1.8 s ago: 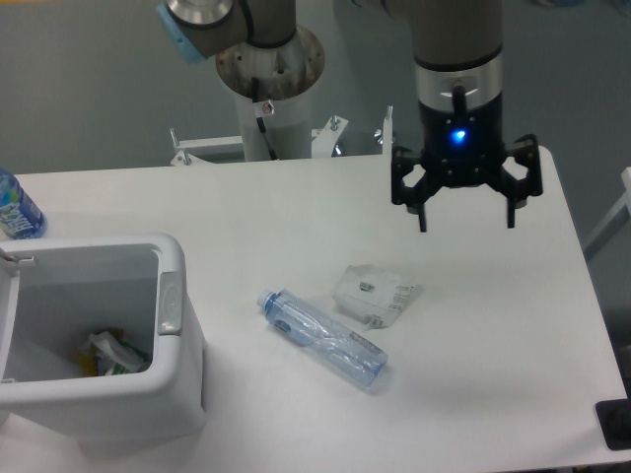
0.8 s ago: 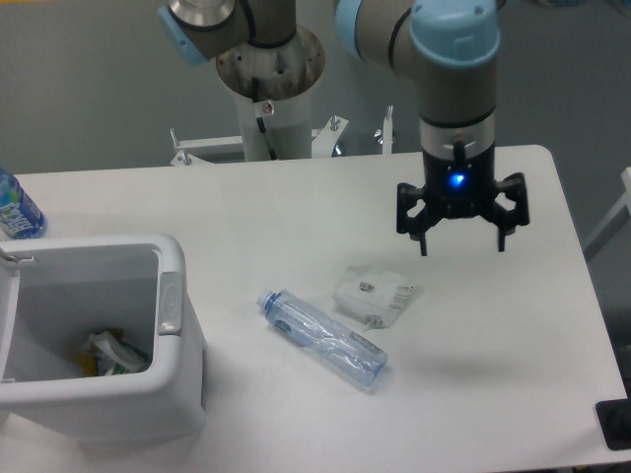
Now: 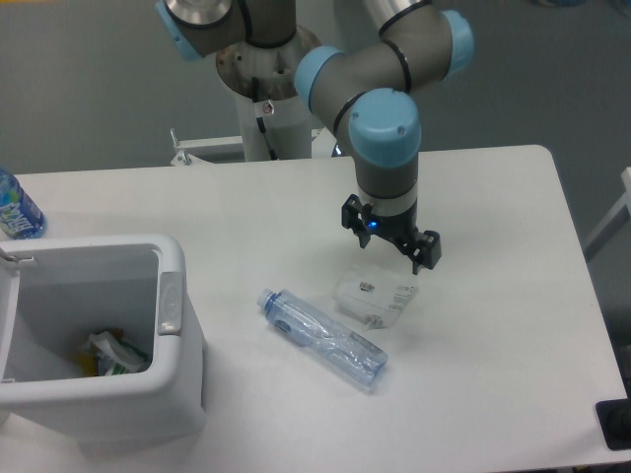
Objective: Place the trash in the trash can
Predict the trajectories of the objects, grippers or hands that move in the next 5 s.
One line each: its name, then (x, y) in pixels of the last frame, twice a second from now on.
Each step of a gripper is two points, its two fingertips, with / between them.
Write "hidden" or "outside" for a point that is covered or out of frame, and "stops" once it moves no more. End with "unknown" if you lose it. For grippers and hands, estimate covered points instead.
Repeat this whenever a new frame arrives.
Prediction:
clear plastic wrapper: (375, 296) (375, 296) (375, 296) (376, 299) (376, 296) (375, 290) (375, 284) (228, 282) (81, 280) (113, 338) (120, 351)
gripper: (415, 268)/(368, 242) (387, 275)/(349, 243) (378, 286)/(342, 256) (368, 276)/(368, 276) (392, 262)/(392, 262) (406, 236)/(406, 236) (383, 240)/(383, 240) (243, 235)/(243, 235) (88, 231)/(87, 231) (136, 253)/(52, 216) (325, 255)/(251, 250)

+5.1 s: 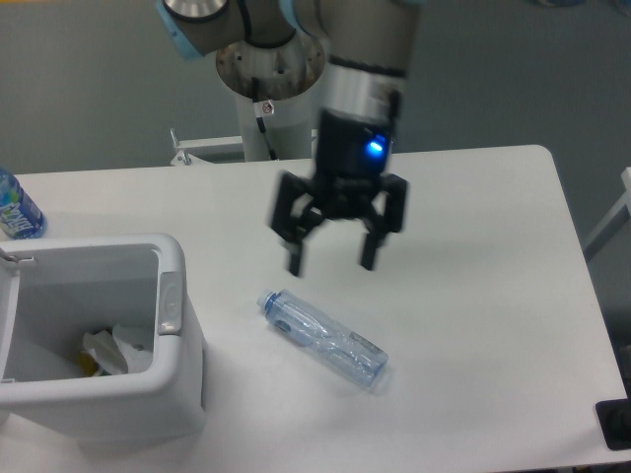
clear plastic bottle: (325, 338) (325, 338) (325, 338) (325, 338) (325, 338) (329, 333) (337, 326) (360, 327) (383, 328) (392, 321) (255, 315)
gripper: (366, 262)/(300, 267) (429, 300)/(381, 327) (423, 334)/(381, 364) (399, 356)/(357, 385) (396, 355)/(354, 384) (384, 356)/(343, 383) (378, 360)/(350, 379) (380, 358)/(351, 377) (436, 359)/(405, 382) (473, 346)/(434, 368) (320, 341)/(258, 352)

